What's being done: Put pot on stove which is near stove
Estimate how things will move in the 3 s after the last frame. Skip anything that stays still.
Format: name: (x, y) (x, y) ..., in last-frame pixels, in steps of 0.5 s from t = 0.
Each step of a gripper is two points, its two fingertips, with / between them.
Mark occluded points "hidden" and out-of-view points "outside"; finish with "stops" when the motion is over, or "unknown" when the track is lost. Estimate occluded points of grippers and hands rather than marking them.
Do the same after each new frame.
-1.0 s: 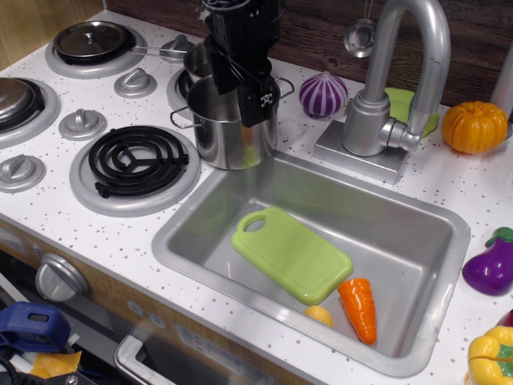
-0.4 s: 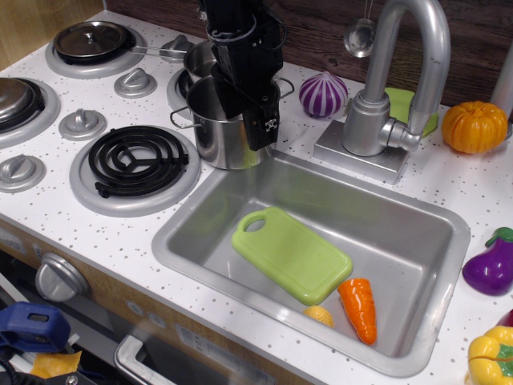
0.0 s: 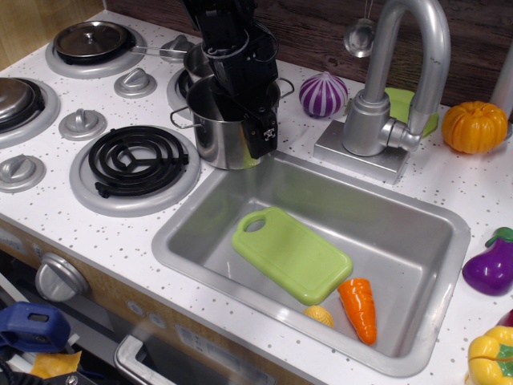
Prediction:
tall steel pot with two handles: (233, 120) (233, 120) (232, 121) (203, 125) (173, 128) (146, 132) (129, 139)
black robot gripper: (232, 122)/(263, 156) (241, 131)/(258, 152) (253, 144)/(259, 151) (228, 148)/(234, 155) (203, 152)/(209, 158) (180, 157)/(186, 162) (162, 162)/(168, 168)

